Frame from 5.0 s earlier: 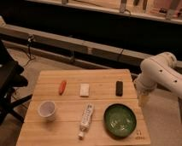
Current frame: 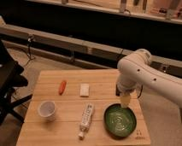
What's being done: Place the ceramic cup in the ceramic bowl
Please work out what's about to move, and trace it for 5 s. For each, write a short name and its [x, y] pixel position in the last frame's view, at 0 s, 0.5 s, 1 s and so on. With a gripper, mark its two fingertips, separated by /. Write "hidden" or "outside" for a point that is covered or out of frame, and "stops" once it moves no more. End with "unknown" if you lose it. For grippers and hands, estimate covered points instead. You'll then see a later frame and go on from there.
robot's right gripper: [123, 107]/[117, 86] [117, 108]/[111, 86] [113, 109]/[106, 87] [110, 109]/[102, 87] [104, 109]/[94, 87] [102, 108]/[89, 88] [98, 108]/[84, 88] [92, 108]/[77, 89] [88, 107]/[71, 89] [84, 107]/[67, 89] [80, 106]/[62, 90]

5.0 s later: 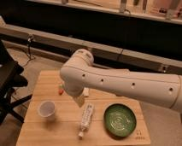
robot's right gripper: [80, 106]/[62, 90] [77, 106]/[58, 91] [75, 107]/[55, 93] [73, 107]/[53, 94] [72, 107]/[52, 95] [72, 108]/[52, 96] [72, 108]/[52, 97] [71, 108]/[51, 98] [71, 108]/[51, 99] stops

